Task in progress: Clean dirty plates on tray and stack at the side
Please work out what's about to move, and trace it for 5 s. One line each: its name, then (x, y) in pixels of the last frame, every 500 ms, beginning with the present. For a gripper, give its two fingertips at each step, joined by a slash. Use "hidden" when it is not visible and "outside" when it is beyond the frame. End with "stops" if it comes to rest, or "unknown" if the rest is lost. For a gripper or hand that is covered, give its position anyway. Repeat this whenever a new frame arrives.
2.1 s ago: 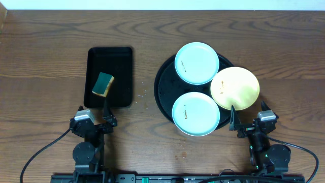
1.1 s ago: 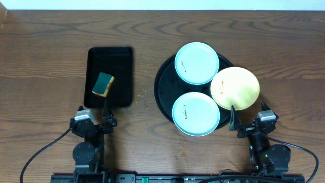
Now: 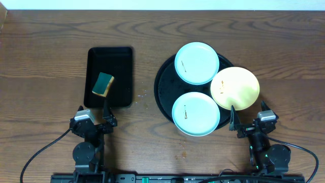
green and yellow sponge: (103, 84) (103, 84) (103, 84) (103, 84) (103, 84) (103, 84) (103, 84) (105, 84) (112, 83) stops
robot's left gripper: (83, 107)/(105, 102) (83, 107)/(105, 102) (83, 107)/(105, 102) (81, 109)/(106, 106) (74, 82)/(103, 82) (94, 77)/(114, 78) (95, 76)/(112, 75) (98, 84)/(113, 83) (107, 81)/(122, 79) (105, 90)/(122, 86) (108, 90)/(116, 88)

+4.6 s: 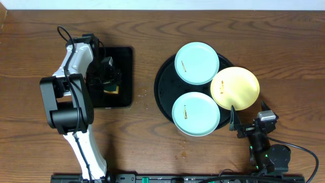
robot's left gripper: (104, 90)/(121, 87) (110, 90)/(114, 89) (101, 82)/(121, 79) (110, 75)/(112, 75) (102, 83)/(121, 79) (102, 88)/(121, 83) stops
robot's right gripper: (232, 106)/(260, 102) (232, 106)/(260, 102) (232, 106)/(260, 102) (232, 106)/(260, 102) (232, 106)/(260, 102) (232, 106)/(260, 102) (232, 111)/(259, 107) (230, 102)/(244, 103) (216, 112)/(225, 113) (219, 114)/(225, 115) (217, 117)/(219, 117)

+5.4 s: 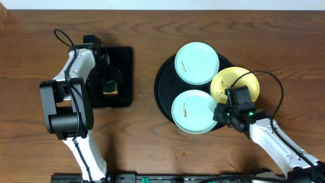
green and yellow sponge: (110, 84) (110, 84) (110, 84) (110, 84) (110, 84) (110, 84) (110, 84) (110, 84) (110, 85) (106, 77) (99, 62)
yellow plate: (235, 88) (236, 84) (235, 82) stops
robot's left gripper: (102, 88)/(121, 83) (102, 88)/(121, 83) (102, 87)/(121, 82) (103, 85)/(120, 80) (103, 85)/(120, 80) (103, 84)/(120, 80) (103, 84)/(118, 80) (102, 83)/(116, 80) (103, 83)/(115, 80) (108, 79)/(109, 79) (93, 53)/(94, 52)

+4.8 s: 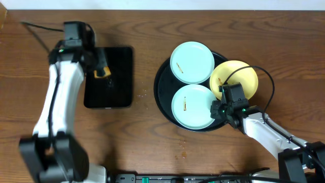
green and yellow sponge: (101, 66) (96, 55) (96, 56) (102, 63) (134, 72) (168, 92) (179, 98) (181, 100) (180, 101) (180, 101) (184, 104)
robot's left gripper: (98, 59)/(99, 59) (93, 49)/(94, 49) (94, 52)/(95, 51) (100, 58)/(102, 58) (128, 65)/(129, 65) (169, 87)/(170, 88) (183, 94)/(184, 94) (184, 95)/(185, 95) (180, 96)/(181, 96) (181, 96)/(182, 96) (185, 98)/(186, 98)

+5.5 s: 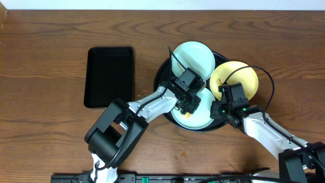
green and yellow sponge: (189, 108) (185, 103) (135, 71) (115, 80) (115, 84) stops
light blue plate: (193, 107) (193, 107) (193, 107) (193, 107) (193, 107) (202, 96) (199, 88) (198, 88) (194, 95) (190, 100) (187, 105)
robot's left gripper: (193, 105)/(194, 106) (187, 96)/(188, 97) (133, 66)/(134, 66) (114, 75)/(115, 75) (105, 80)/(123, 78) (105, 80)/(124, 78) (105, 80)/(124, 78) (104, 80)/(124, 78) (104, 80)/(124, 78) (104, 80)/(124, 77) (111, 83)/(123, 81)
robot's right gripper: (214, 109)/(214, 109) (213, 109)/(215, 109) (212, 109)/(215, 109) (214, 109)/(214, 109) (214, 109)/(214, 109) (225, 90)/(225, 90) (217, 78)/(217, 78) (219, 73)/(219, 73) (215, 86)/(215, 86) (213, 95)/(213, 95) (210, 103)/(210, 103)

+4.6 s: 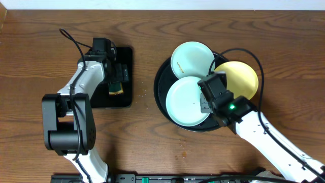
green and yellow sponge: (115, 84) (117, 85) (116, 84) (106, 60) (118, 67) (142, 72) (168, 81) (186, 89) (196, 99) (200, 107) (200, 108)
robot's left gripper: (105, 79)/(125, 77) (111, 85)/(122, 83) (115, 83)/(116, 83) (105, 61)/(106, 61) (113, 68)/(114, 67) (143, 72)/(144, 72) (168, 81)/(169, 82) (187, 90)/(188, 90) (195, 99)/(196, 99) (199, 108)/(200, 108) (195, 107)/(196, 107)
robot's right gripper: (211, 97)/(211, 97) (210, 103)/(210, 103) (210, 103)/(210, 103) (209, 103)/(210, 103) (205, 108)/(213, 108) (205, 108)/(215, 109) (211, 108)/(216, 109) (213, 109)/(213, 109) stops

